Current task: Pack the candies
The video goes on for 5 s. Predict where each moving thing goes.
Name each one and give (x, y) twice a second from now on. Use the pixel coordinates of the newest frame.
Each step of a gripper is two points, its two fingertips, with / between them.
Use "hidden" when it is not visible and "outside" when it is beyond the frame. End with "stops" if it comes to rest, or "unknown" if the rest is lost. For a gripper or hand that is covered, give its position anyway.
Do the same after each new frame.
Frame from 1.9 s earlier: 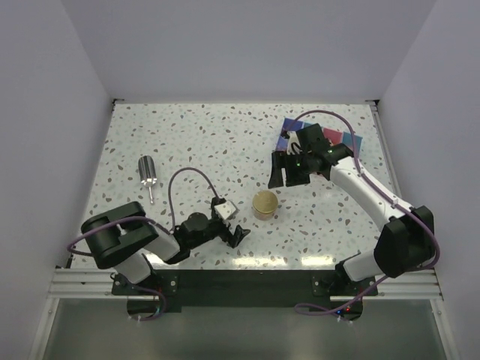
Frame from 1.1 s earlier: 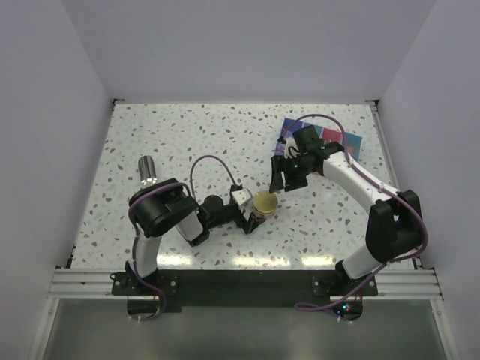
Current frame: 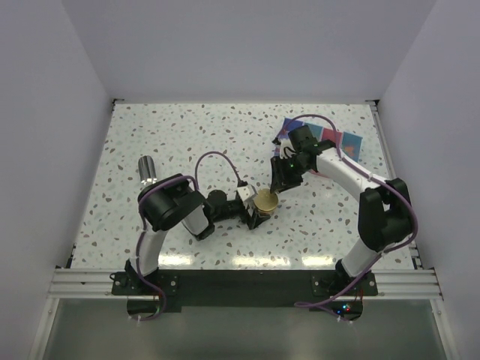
robot's right gripper: (271, 191)/(278, 190) (272, 191)/(277, 190) (277, 196)/(278, 196) (275, 197)/(283, 197) (265, 184)/(272, 183) (269, 191)/(273, 190) (274, 211)/(275, 211) (262, 180)/(270, 178) (264, 188)/(267, 187) (272, 209)/(273, 209) (262, 177)/(271, 174)

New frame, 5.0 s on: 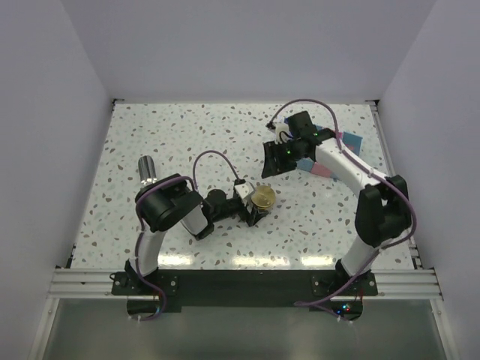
jar with gold lid: (263, 200) (263, 200) (264, 201) (263, 198) (263, 199) (263, 199) (263, 199) (263, 199) (264, 200) (263, 200) (252, 190)
robot's left gripper: (257, 193)/(268, 211) (257, 193)/(268, 211) (259, 195)/(270, 214) (257, 191)/(268, 209) (256, 192)/(267, 209) (256, 192)/(267, 209) (256, 192)/(267, 209) (255, 192)/(267, 209) (257, 192)/(268, 210) (256, 193)/(267, 210) (242, 186)/(258, 200)
robot's right gripper: (262, 177)/(271, 174) (257, 184)/(262, 182) (267, 193)/(268, 193) (269, 209)/(274, 208) (259, 180)/(265, 178) (260, 186)/(265, 184) (260, 183)/(265, 181) (262, 184)/(264, 183) (265, 186)/(266, 186) (271, 190)/(273, 190) (287, 168)/(305, 167)

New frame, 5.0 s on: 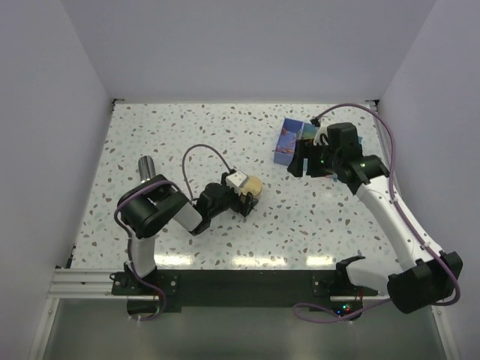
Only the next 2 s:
jar with gold lid: (251, 190) (237, 167) stops
robot's left gripper: (241, 186)/(257, 199) (227, 167)/(247, 175) (215, 180)/(236, 189) (168, 171)/(196, 174) (107, 175)/(140, 167)
robot's right gripper: (289, 169)/(308, 167) (304, 169)/(328, 166) (308, 172)/(333, 168) (335, 172)/(367, 174) (378, 189)/(413, 202)

